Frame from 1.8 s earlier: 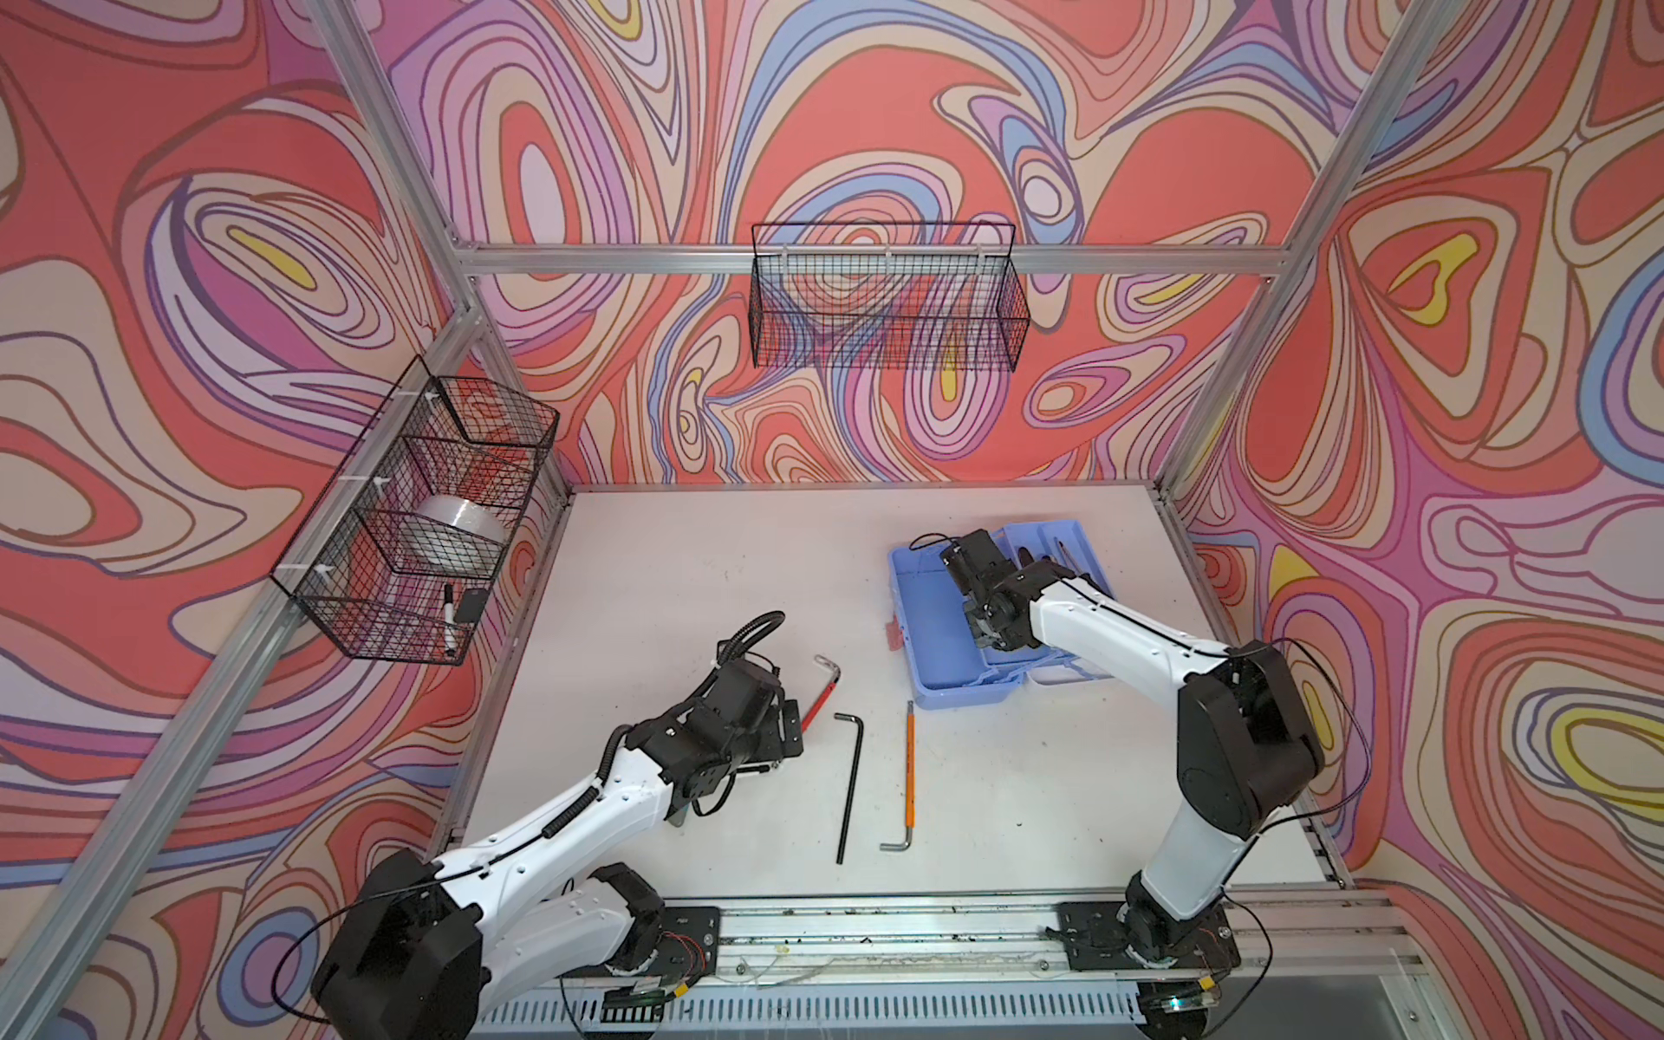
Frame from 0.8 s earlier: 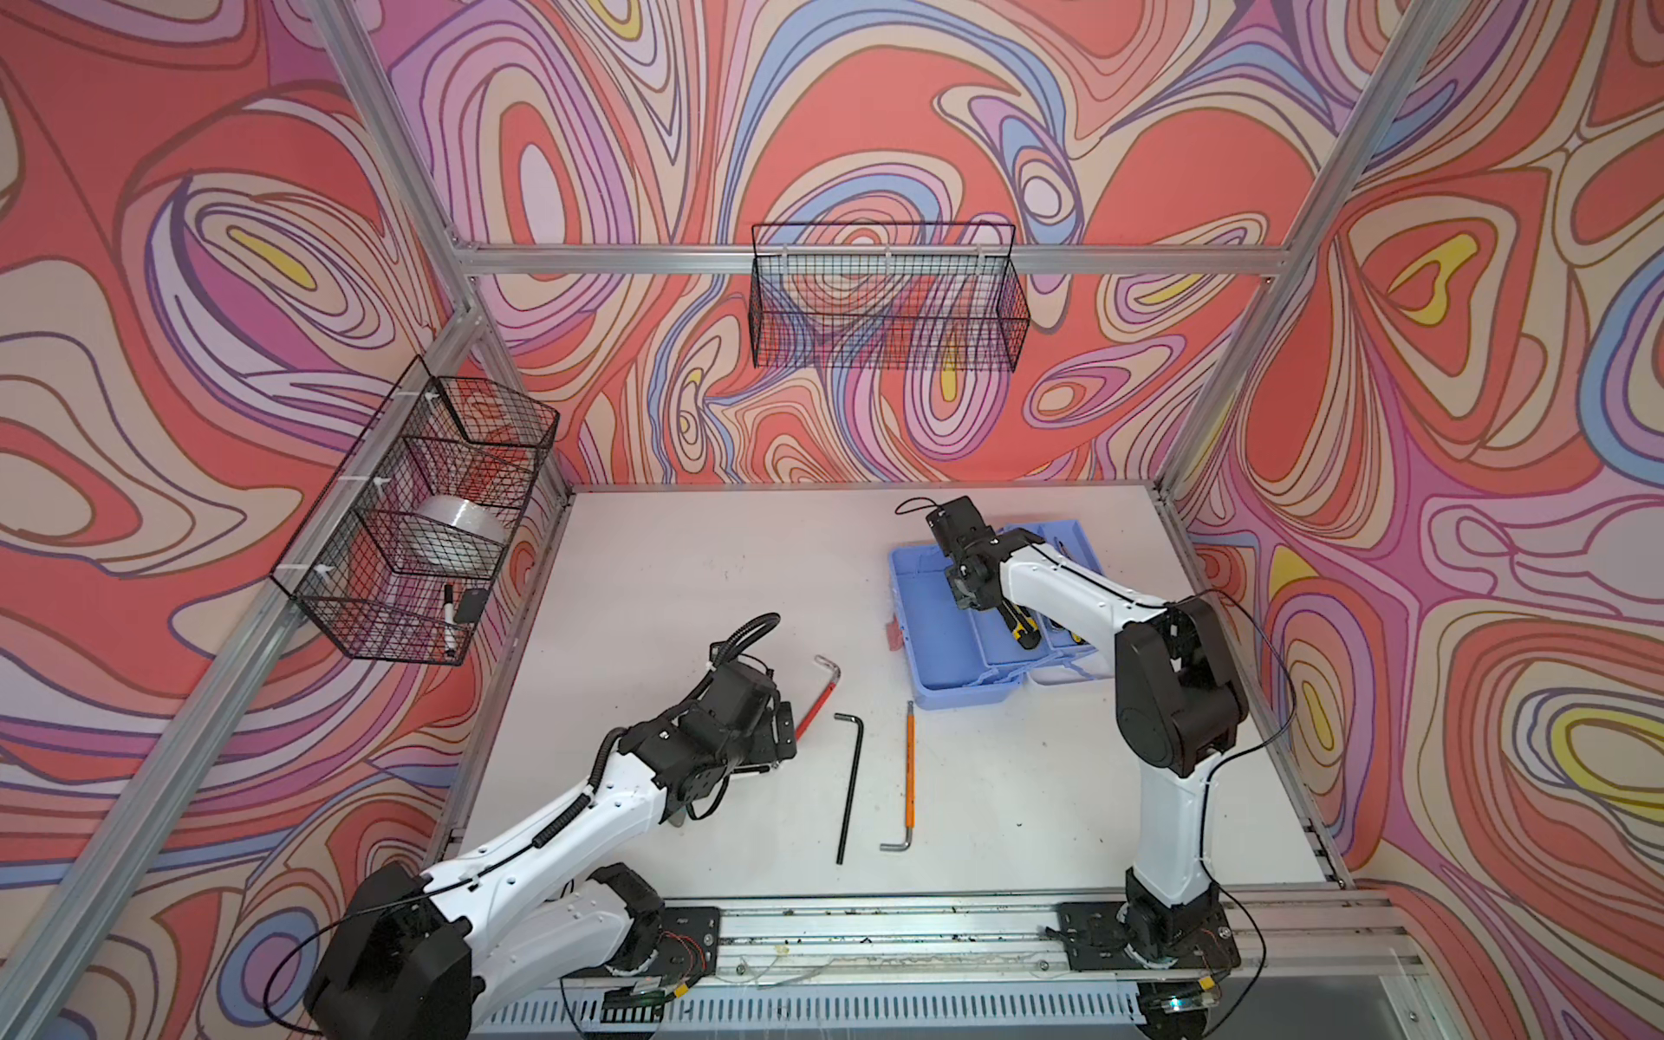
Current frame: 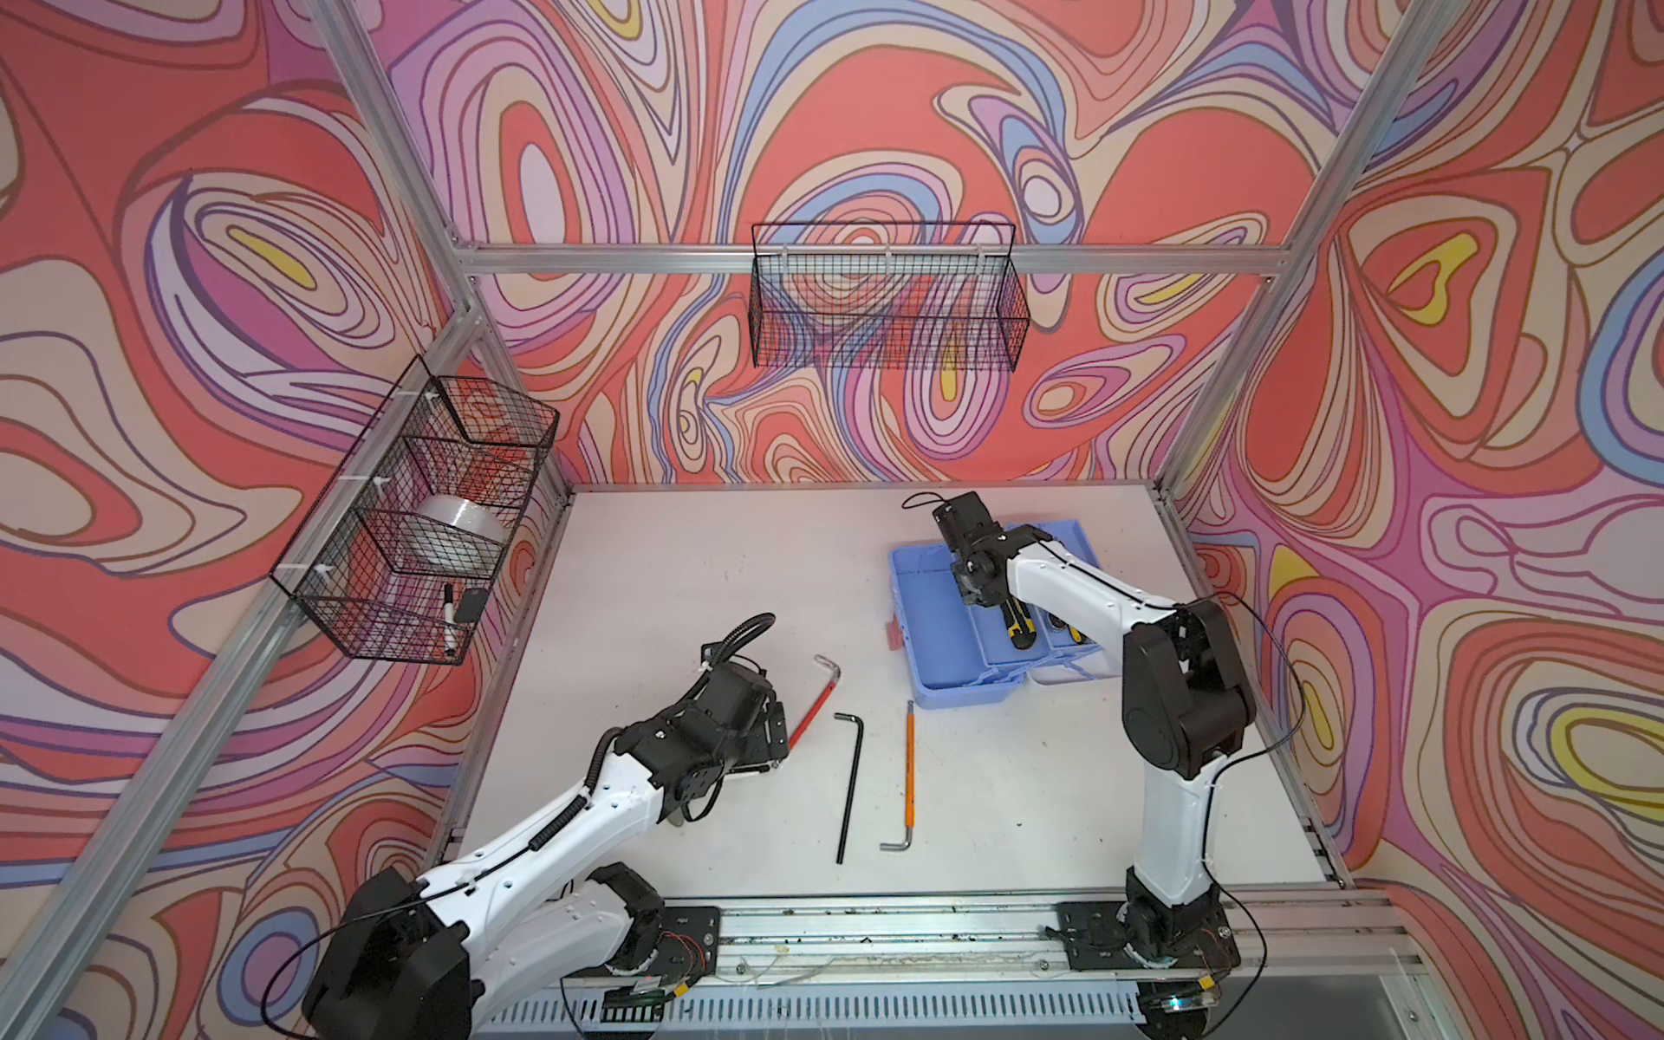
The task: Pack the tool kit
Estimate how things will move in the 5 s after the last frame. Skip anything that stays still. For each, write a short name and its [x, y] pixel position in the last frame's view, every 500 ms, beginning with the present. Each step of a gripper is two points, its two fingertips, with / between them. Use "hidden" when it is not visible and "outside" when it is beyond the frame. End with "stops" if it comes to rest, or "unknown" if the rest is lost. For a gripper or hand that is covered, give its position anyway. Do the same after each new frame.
robot's left gripper: [710, 732]/[776, 722] [714, 747]/[770, 738] [713, 759]/[760, 751] [712, 762]/[758, 752] [718, 771]/[761, 761] [713, 787]/[756, 774] [717, 790]/[760, 778] [728, 793]/[763, 785] stops

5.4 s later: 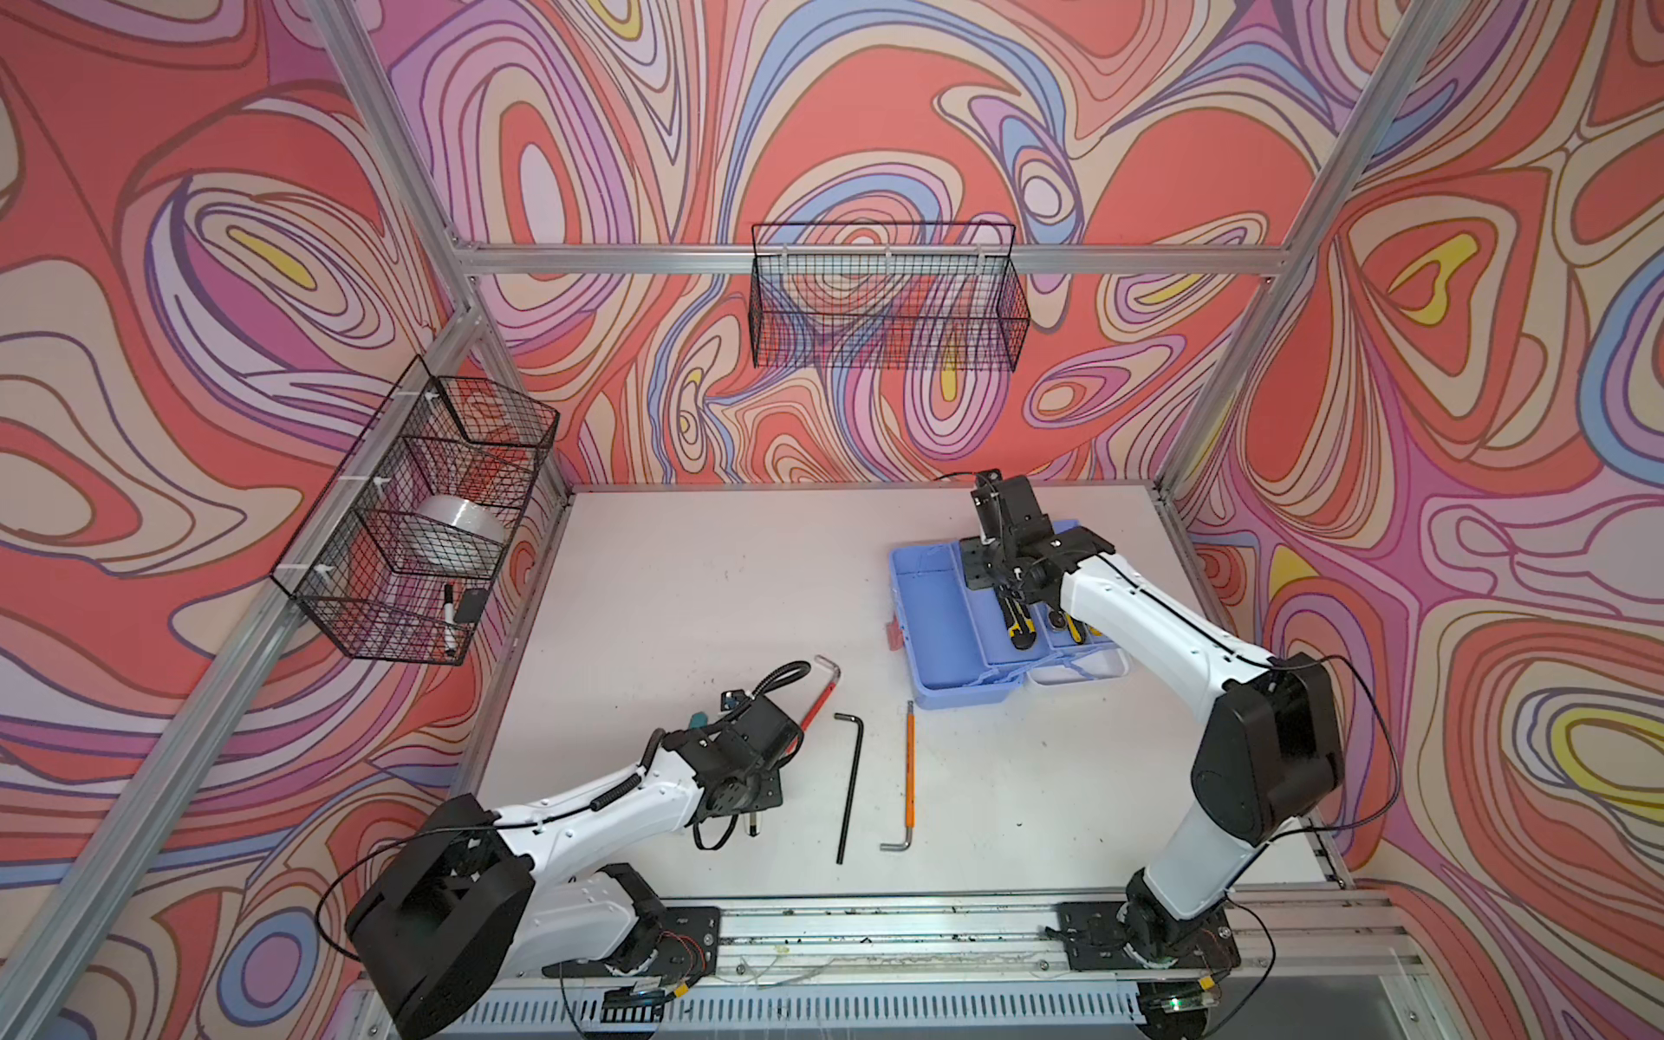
small thin screwdriver: [754, 809] [766, 791] [796, 745] [836, 689] [861, 658] [871, 647] [877, 641] [881, 636] [909, 615] [965, 592] [985, 601]
robot's left gripper: [747, 789]/[759, 788] [754, 780]/[766, 778] [785, 718]/[796, 715] [830, 666]/[840, 663] [854, 638]/[864, 635] [866, 630]/[875, 626] [873, 625]/[882, 621] [870, 627]/[886, 621] [812, 635]/[869, 620] [675, 714]/[743, 694] [639, 778]/[708, 751]
robot's right gripper: [970, 557]/[1006, 551] [957, 570]/[988, 566] [935, 611]/[959, 609] [891, 641]/[909, 639] [884, 652]/[900, 651] [869, 655]/[885, 654] [868, 655]/[878, 655] [872, 654]/[875, 654] [894, 630]/[897, 630] [977, 600]/[980, 600] [993, 618]/[997, 617]

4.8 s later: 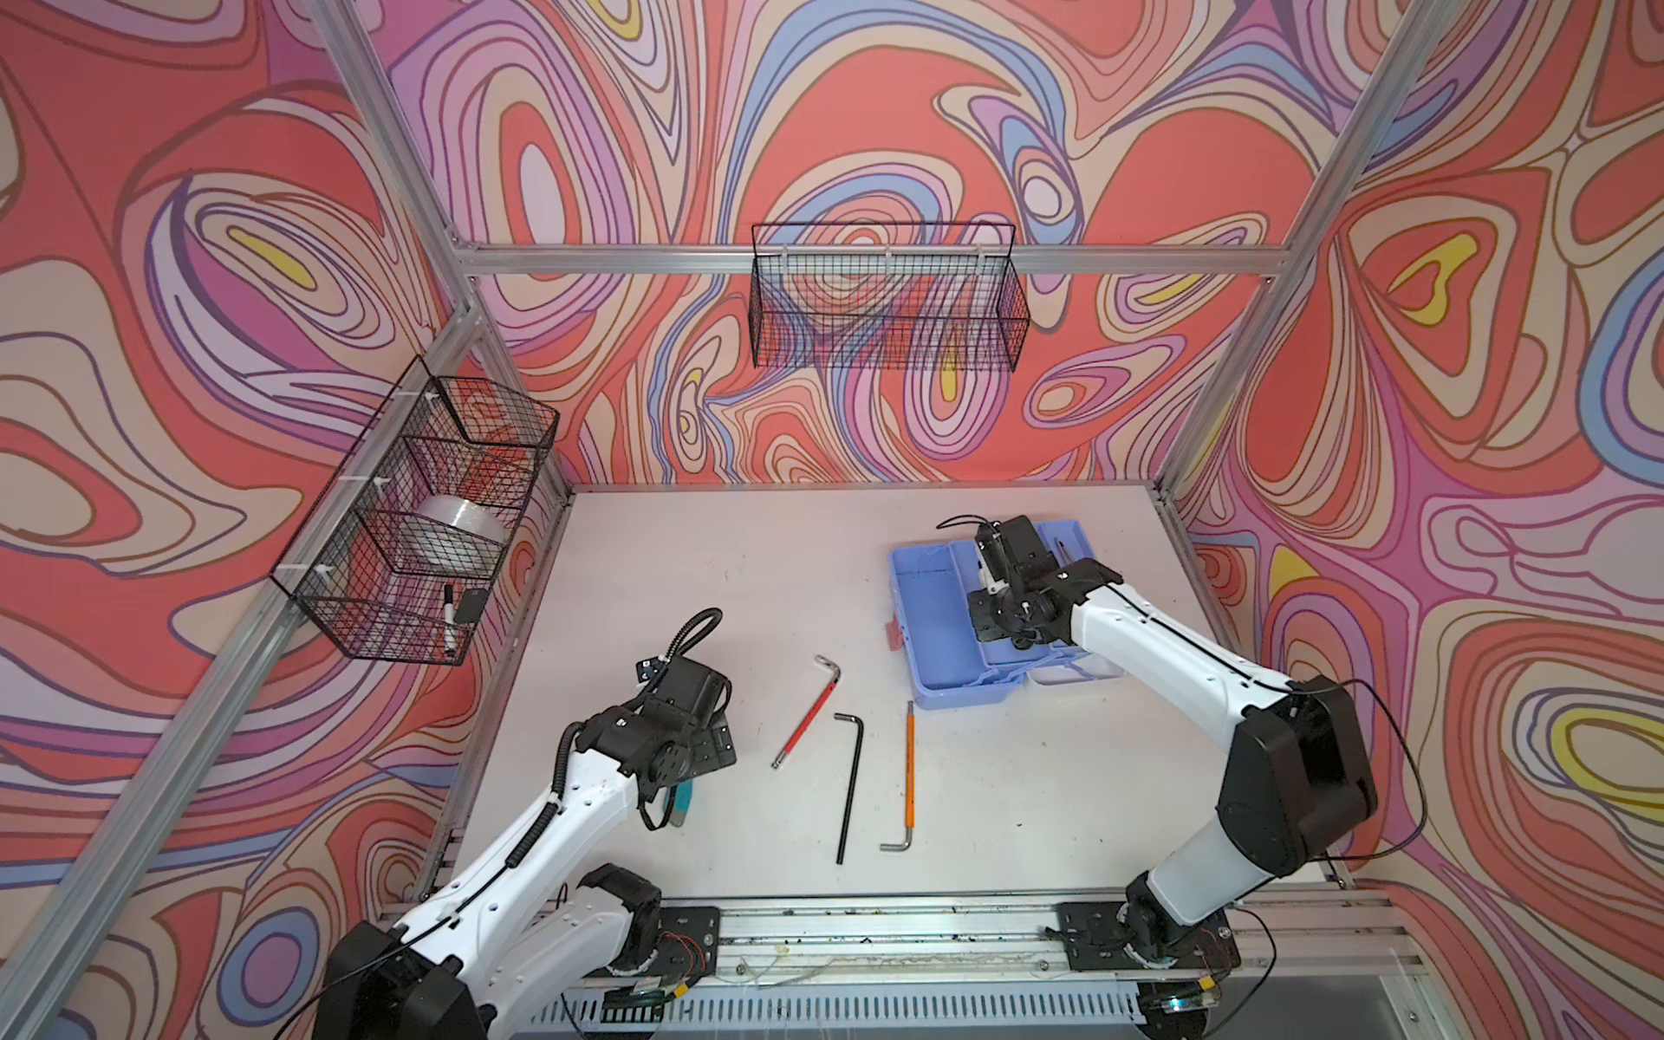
teal utility knife: [684, 772] [684, 772] [684, 772] [684, 772] [684, 772] [684, 772] [687, 772] [704, 764] [716, 758] [737, 738] [765, 708]
robot's left gripper: [644, 765]/[713, 742] [640, 782]/[708, 754] [648, 784]/[710, 759] [656, 778]/[709, 755] [668, 774]/[712, 757] [668, 774]/[712, 756] [675, 778]/[712, 762] [695, 766]/[712, 759] [707, 760]/[722, 753] [721, 746]/[736, 738] [749, 706]/[763, 698]
robot's right gripper: [991, 613]/[994, 613] [997, 624]/[1001, 623] [999, 627]/[1011, 625] [998, 627]/[1014, 624] [1000, 626]/[1011, 624] [997, 616]/[1005, 614] [995, 611]/[1007, 609] [988, 606]/[1016, 601] [988, 595]/[1014, 593] [931, 611]/[956, 609] [860, 656]/[880, 653]

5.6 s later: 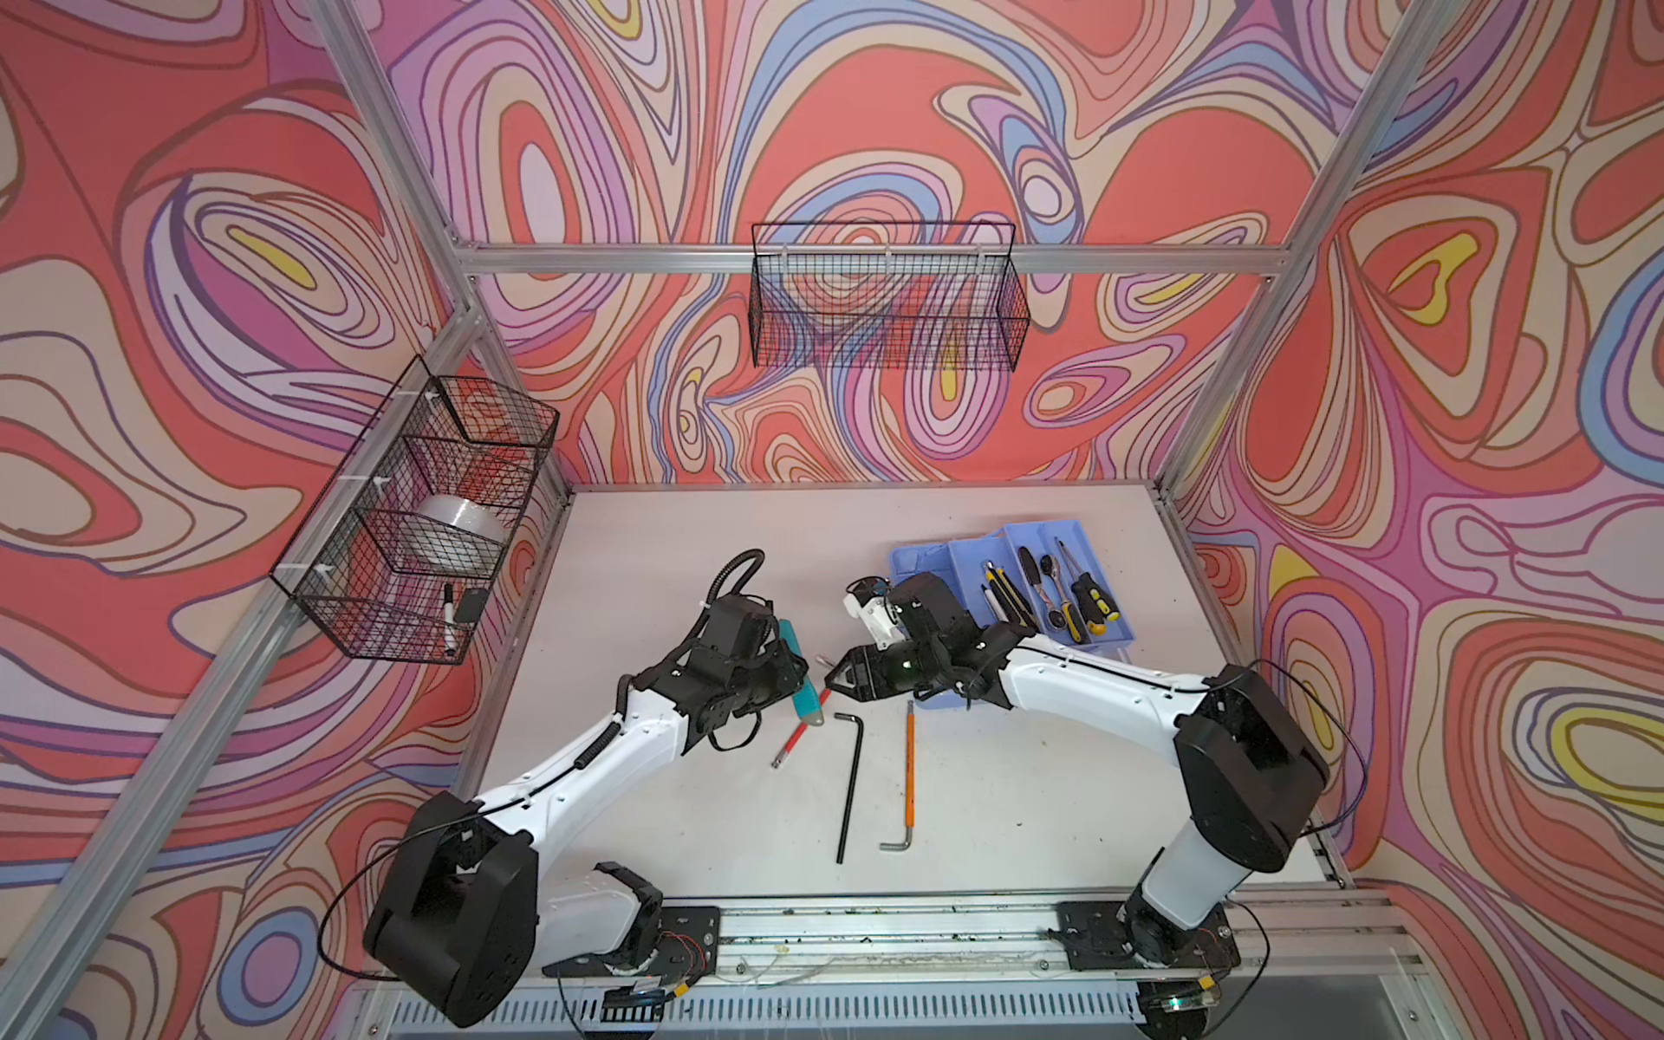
teal utility knife: [798, 671] [805, 661] [811, 651] [814, 647] [870, 619] [946, 602] hidden hidden hidden [998, 621] [998, 621]
robot's left gripper: [789, 675]/[803, 667] [800, 663]/[813, 656] [807, 656]/[820, 649] [811, 649]/[823, 641] [785, 662]/[835, 635] [750, 685]/[807, 660] [746, 693]/[803, 669] [745, 696]/[802, 672] [742, 701]/[800, 677] [731, 717]/[791, 695] [743, 744]/[785, 735]
robot's right gripper: [826, 683]/[844, 679] [813, 687]/[829, 684] [809, 682]/[820, 681] [815, 677]/[820, 677] [855, 663]/[860, 662] [976, 625]/[982, 624] [996, 638]/[1002, 636] [1005, 635]/[1011, 633] [1000, 626]/[1016, 620] [987, 616]/[1017, 609] [976, 605]/[1012, 601]

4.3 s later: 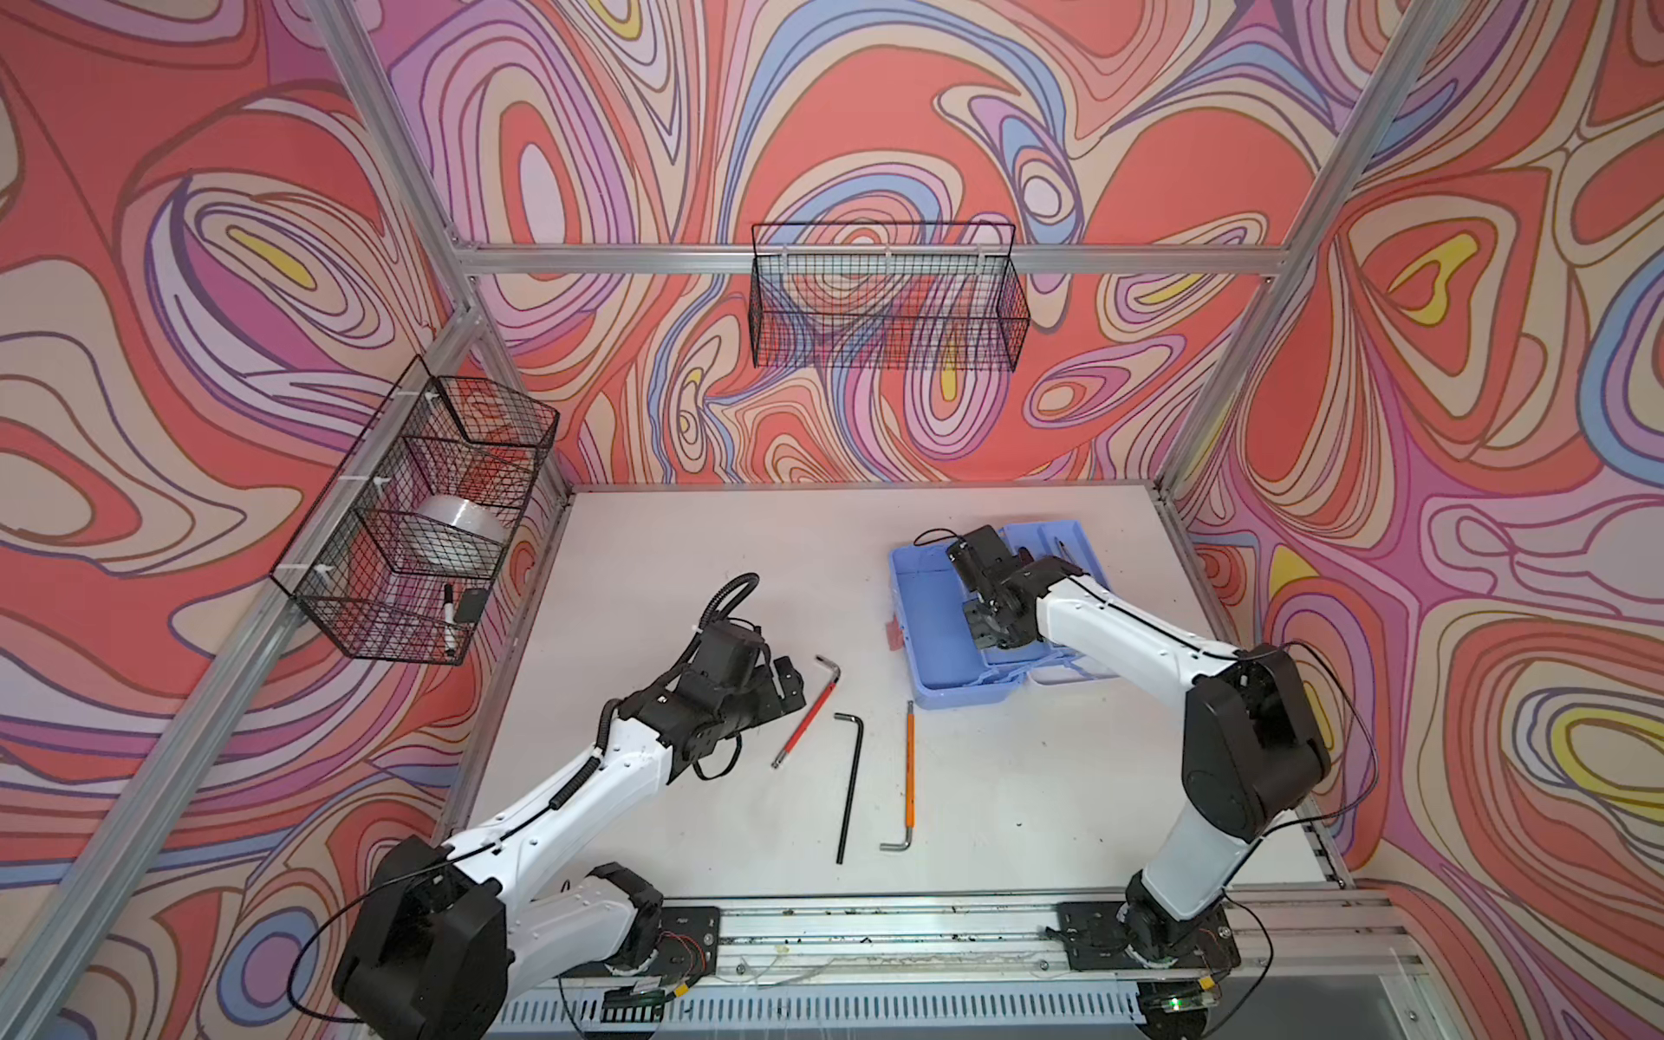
black hex key: [850, 785] [850, 785] [850, 785] [850, 785] [850, 785] [846, 785] [841, 783] [850, 762] [866, 740] [882, 724] [895, 710]
robot's left gripper: [740, 705]/[798, 681] [735, 733]/[782, 721] [760, 740]/[803, 736] [796, 753]/[842, 761] [837, 781]/[858, 787] [847, 782]/[849, 782] [843, 781]/[845, 782] [848, 754]/[850, 754] [871, 725]/[872, 725] [884, 712]/[886, 713] [899, 698]/[901, 698]
robot's right gripper: [993, 623]/[1017, 616] [977, 605]/[1012, 600] [979, 607]/[1017, 604] [982, 616]/[1020, 613] [984, 616]/[1022, 613] [987, 616]/[1025, 613] [979, 622]/[1017, 620] [954, 632]/[984, 633] [909, 640]/[933, 643] [884, 649]/[904, 651] [883, 657]/[891, 658]

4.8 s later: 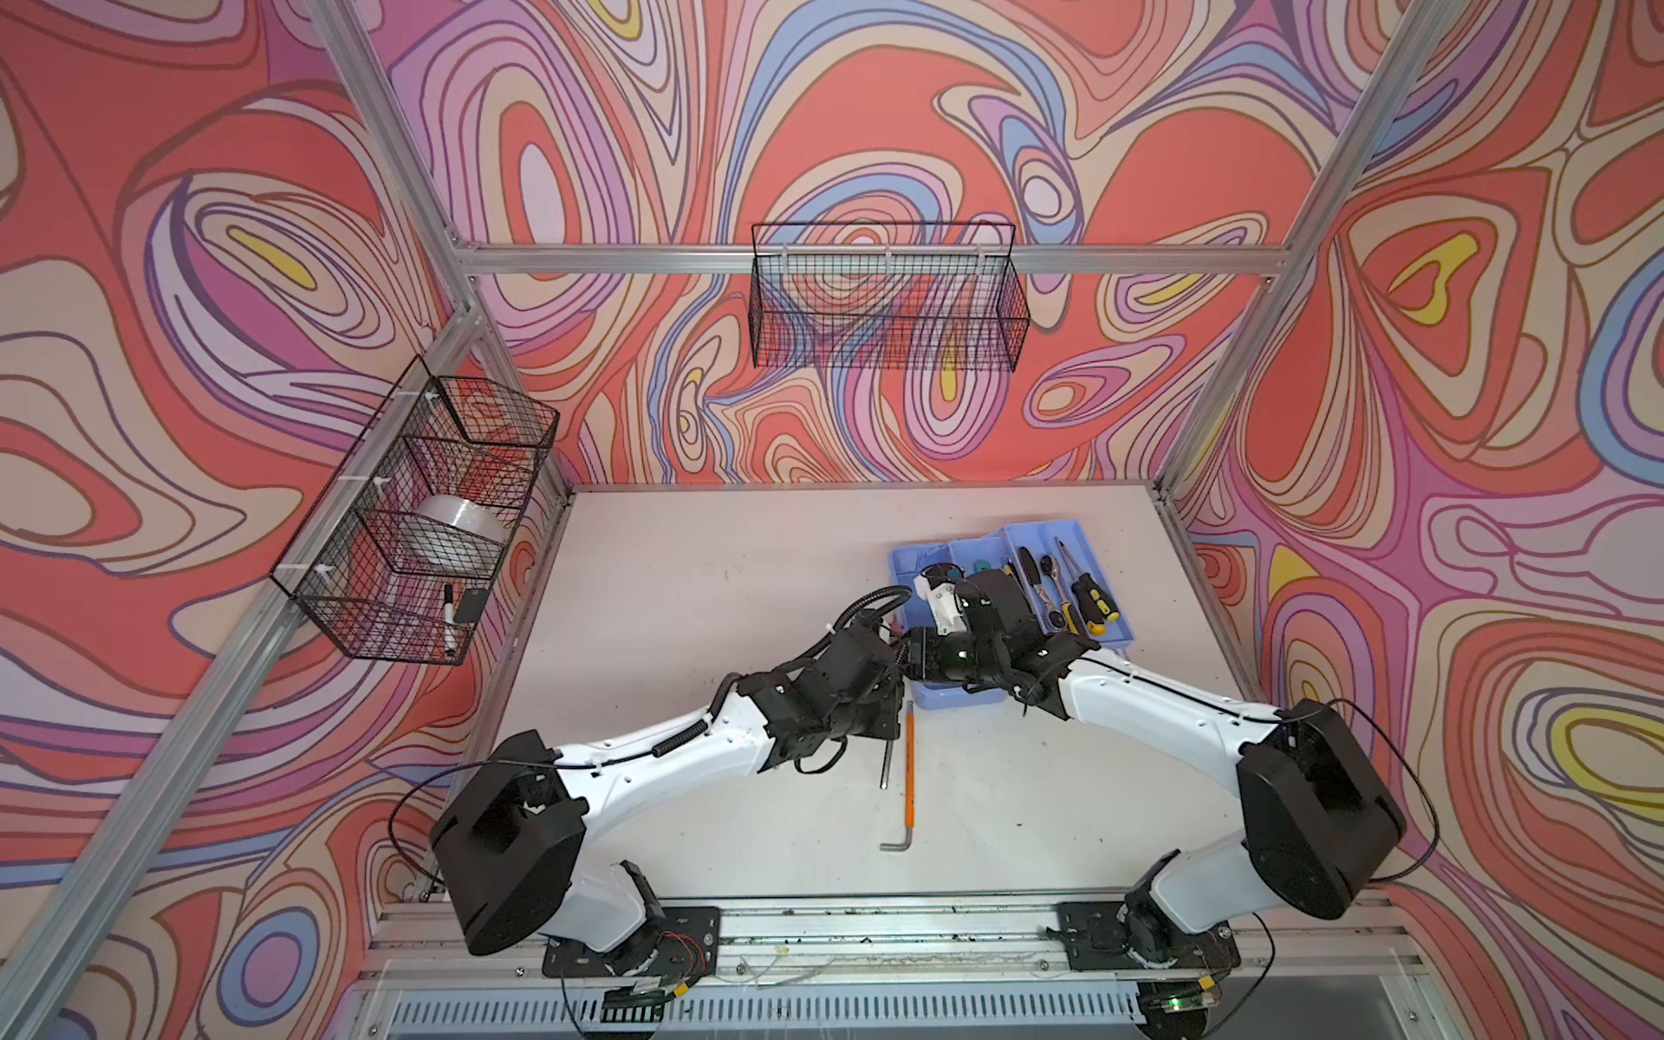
black hex key: [892, 712] [900, 704] [913, 676] [931, 650] [939, 632] stops
robot's left gripper: [895, 703]/[897, 703] [904, 694]/[906, 694] [878, 695]/[921, 699] [882, 729]/[924, 737] [896, 757]/[924, 764] [896, 765]/[919, 771] [900, 772]/[918, 777] [907, 773]/[916, 775] [906, 774]/[910, 774] [899, 777]/[903, 778] [896, 757]/[900, 758]
robot's right gripper: [882, 654]/[895, 655] [887, 655]/[888, 655] [898, 625]/[899, 625] [921, 589]/[922, 588] [926, 580]/[927, 580] [923, 588]/[924, 588] [932, 593]/[933, 593] [931, 605]/[935, 604] [922, 604]/[935, 602] [915, 580]/[933, 580] [924, 595]/[942, 595]

